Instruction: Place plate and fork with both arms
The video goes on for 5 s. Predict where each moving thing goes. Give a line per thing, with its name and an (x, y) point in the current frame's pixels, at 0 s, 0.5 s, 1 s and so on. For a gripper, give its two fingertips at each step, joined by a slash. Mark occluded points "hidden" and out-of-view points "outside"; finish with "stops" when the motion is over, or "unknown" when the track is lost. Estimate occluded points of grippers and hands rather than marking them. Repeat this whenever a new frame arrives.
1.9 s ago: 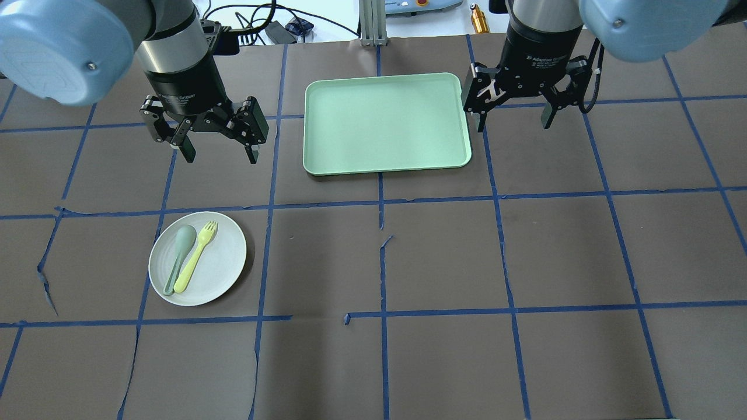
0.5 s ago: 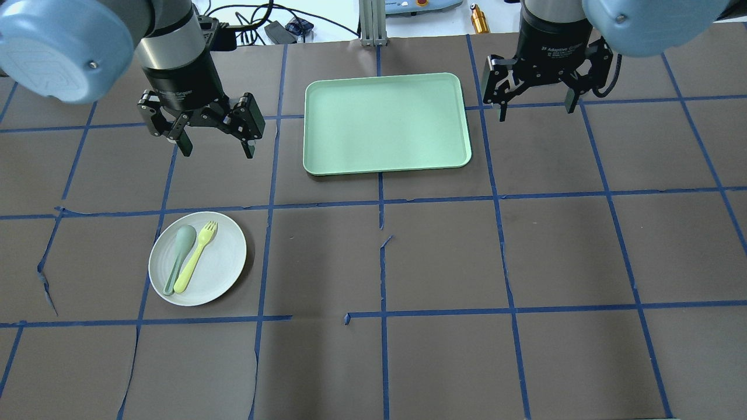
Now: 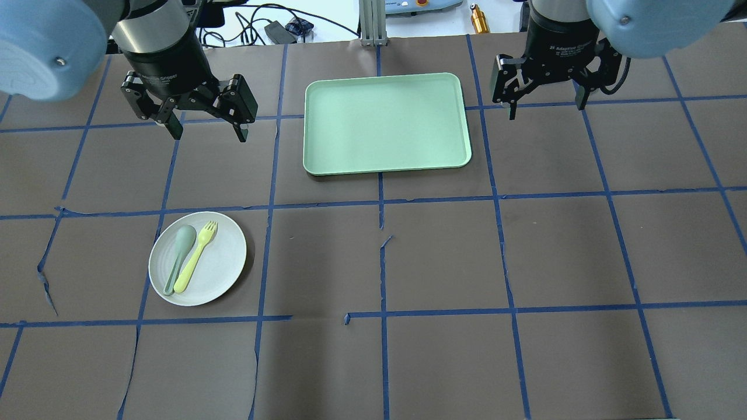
white round plate: (197, 258) (197, 258) (197, 258) (197, 258) (197, 258) (197, 258) (197, 258) (194, 260) (198, 256) (197, 237) (252, 179)
yellow plastic fork: (196, 257) (196, 257) (196, 257) (196, 257) (196, 257) (196, 257) (196, 257) (193, 258) (196, 252) (199, 235) (257, 182)
pale green spoon: (180, 257) (180, 257) (180, 257) (180, 257) (180, 257) (180, 257) (180, 257) (178, 258) (182, 249) (182, 232) (239, 180)
robot's left gripper: (184, 136)/(243, 138) (186, 140)/(246, 141) (179, 156)/(238, 159) (121, 178)/(176, 174) (105, 223)/(149, 221) (119, 250)/(153, 249) (136, 262)/(160, 261) (148, 269)/(160, 269) (153, 259)/(156, 259) (150, 229)/(152, 229) (203, 192)/(205, 191)
robot's right gripper: (514, 115)/(576, 106) (513, 114)/(576, 105) (499, 118)/(559, 113) (482, 126)/(540, 122) (479, 134)/(535, 131) (478, 145)/(533, 141) (478, 146)/(533, 142) (478, 146)/(533, 142) (481, 146)/(536, 142) (489, 146)/(545, 140) (494, 144)/(550, 137)

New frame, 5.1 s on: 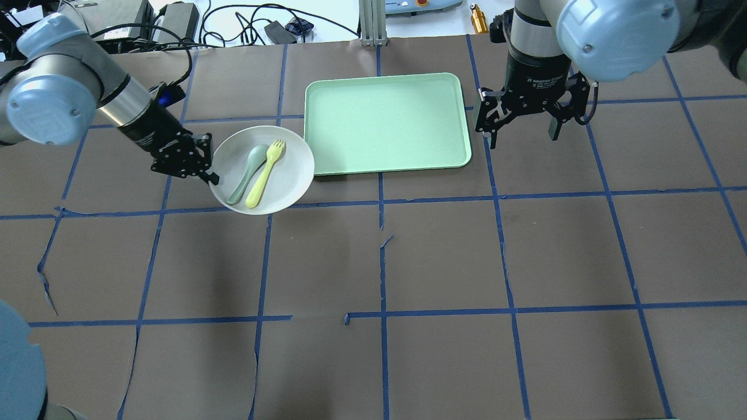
white round plate: (261, 170) (337, 110) (381, 100) (391, 110) (391, 118) (391, 123) stops
yellow plastic fork: (266, 174) (339, 115) (381, 105) (392, 115) (393, 123) stops
pale green spoon: (249, 173) (324, 114) (368, 105) (379, 116) (379, 124) stops
robot's left gripper: (215, 184)/(216, 183) (295, 128)/(297, 126) (344, 117)/(346, 116) (356, 128)/(358, 127) (354, 139)/(356, 138) (351, 145)/(357, 141) (316, 142)/(346, 125) (225, 130)/(268, 125) (166, 134)/(214, 132) (155, 143)/(203, 140) (157, 152)/(206, 149)
robot's right gripper: (495, 144)/(550, 137) (494, 144)/(549, 137) (492, 145)/(548, 138) (492, 145)/(548, 138) (492, 145)/(547, 139) (492, 144)/(547, 138) (477, 120)/(530, 117) (442, 103)/(483, 104) (407, 105)/(434, 107) (397, 111)/(422, 114) (395, 120)/(418, 122)

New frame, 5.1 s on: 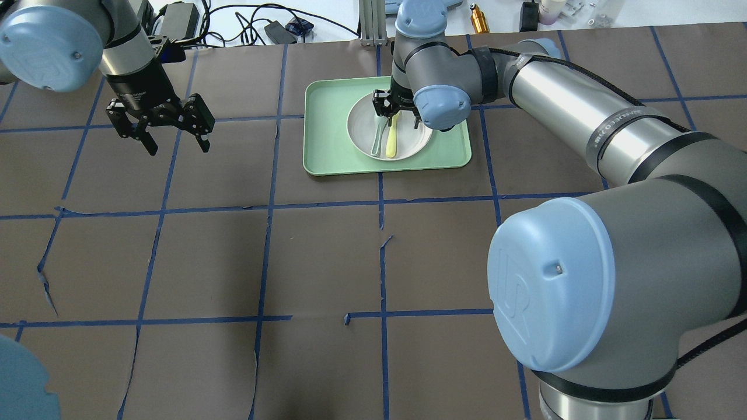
yellow plastic fork: (392, 128) (392, 128) (392, 128) (392, 128) (394, 128) (396, 127) (398, 126) (414, 119) (430, 112) (443, 109) (443, 120)
robot's right gripper: (394, 121)/(417, 123) (390, 128)/(414, 130) (389, 132)/(412, 134) (390, 133)/(411, 135) (390, 135)/(411, 137) (396, 136)/(405, 136) (396, 133)/(405, 133) (399, 116)/(408, 117) (431, 101)/(440, 101) (443, 119)/(452, 119) (442, 124)/(455, 123)

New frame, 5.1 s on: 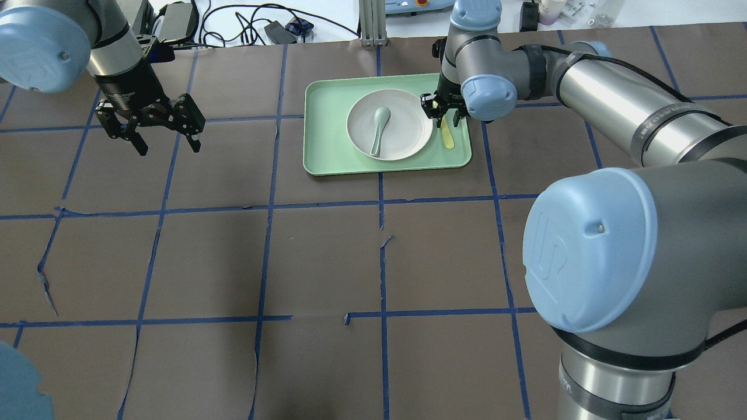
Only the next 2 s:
robot's left gripper: (148, 153)/(197, 150) (151, 148)/(201, 145) (171, 145)/(225, 138) (190, 157)/(247, 151) (192, 154)/(249, 149)
robot's right gripper: (442, 123)/(456, 122) (446, 112)/(486, 108) (467, 108)/(517, 102) (474, 122)/(533, 116) (468, 141)/(528, 136)

